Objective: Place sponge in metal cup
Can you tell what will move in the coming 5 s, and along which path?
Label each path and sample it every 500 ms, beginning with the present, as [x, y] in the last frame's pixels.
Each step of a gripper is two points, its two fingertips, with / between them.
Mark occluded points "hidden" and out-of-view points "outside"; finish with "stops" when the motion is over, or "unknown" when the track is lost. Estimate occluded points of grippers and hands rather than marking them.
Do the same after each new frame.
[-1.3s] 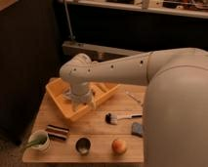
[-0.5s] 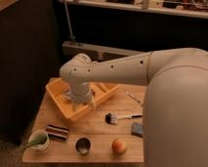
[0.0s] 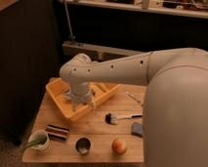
robot's right gripper: [74, 109]/[94, 107] [74, 109]/[94, 107] [81, 107]/[101, 106] [103, 103]/[124, 106] [123, 104]/[141, 116] [127, 105]/[144, 118] [129, 106]/[144, 120] [136, 109]/[150, 124] [138, 112]/[151, 127] [134, 112]/[150, 126] [128, 116]/[147, 123]

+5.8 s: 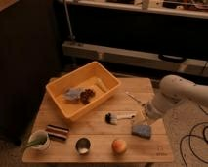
blue sponge: [142, 130] [142, 130] [142, 130] [142, 130] [142, 130] [142, 130] [142, 130] [142, 130] [138, 129] [129, 126] [119, 123]
robot's right gripper: [131, 123]/[147, 121] [135, 125]/[147, 118] [140, 132]/[149, 120] [147, 138]/[152, 121] [145, 138]/[151, 119] [144, 136]/[147, 117] [142, 132]/[143, 113] [141, 136]/[141, 118] [142, 135]/[141, 123] [145, 123]/[145, 122] [134, 115]/[134, 114]

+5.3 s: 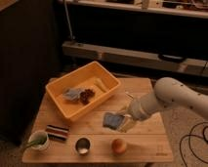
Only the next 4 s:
blue sponge: [113, 121] [87, 135] [77, 145] [80, 141] [81, 142] [79, 144] [78, 146] stops
robot's right gripper: [117, 120]/[117, 118] [88, 133]/[88, 131] [81, 142]/[81, 141] [84, 137]/[84, 135] [84, 138]/[84, 136] [83, 141]/[82, 139] [82, 145]/[80, 137] [84, 154]/[79, 131] [85, 154]/[78, 129]

